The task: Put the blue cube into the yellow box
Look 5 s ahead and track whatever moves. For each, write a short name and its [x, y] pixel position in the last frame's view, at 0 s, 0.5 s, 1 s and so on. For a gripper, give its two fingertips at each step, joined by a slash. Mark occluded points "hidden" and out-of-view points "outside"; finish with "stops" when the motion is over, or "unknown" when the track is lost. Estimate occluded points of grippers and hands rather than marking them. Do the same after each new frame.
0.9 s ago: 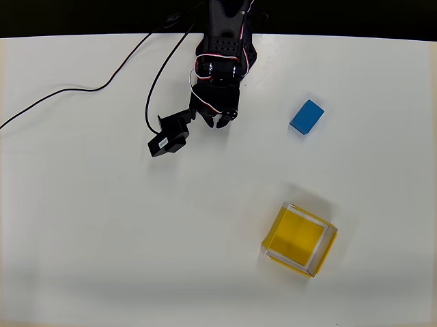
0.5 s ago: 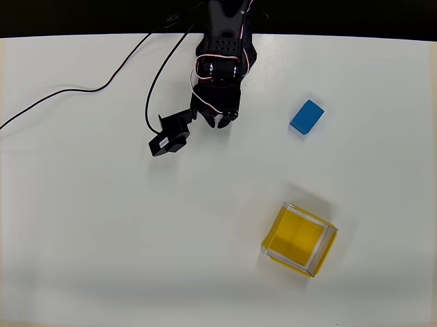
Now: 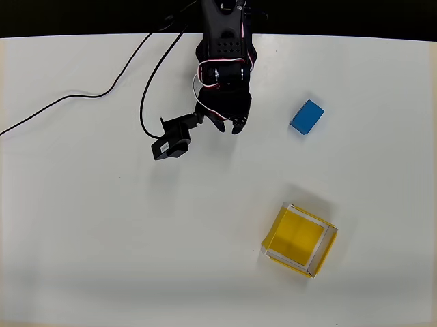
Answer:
blue cube: [307, 117] hidden hidden hidden [307, 117] [307, 117] [307, 118] [302, 122] [281, 145] [263, 191] [287, 224]
gripper: [224, 131]/[229, 132] [255, 141]/[293, 154] [281, 137]/[316, 156] [287, 115]/[319, 133] [289, 114]/[321, 130] [295, 112]/[325, 126] [293, 112]/[313, 119] [288, 118]/[304, 123] [267, 138]/[284, 142] [249, 189]/[268, 190] [284, 238]/[303, 231]

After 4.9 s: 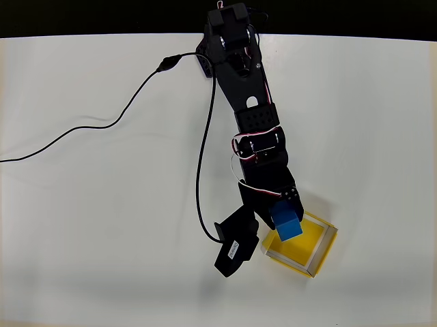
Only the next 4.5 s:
blue cube: [286, 221] [292, 236] [296, 243] [298, 239] [300, 234] stops
gripper: [276, 232]/[296, 226] [284, 246]/[301, 239] [289, 258]/[306, 252] [295, 265]/[324, 254] [294, 270]/[325, 259] [243, 238]/[263, 236] [215, 193]/[217, 193] [208, 173]/[208, 173] [214, 133]/[214, 133] [214, 126]/[214, 126]

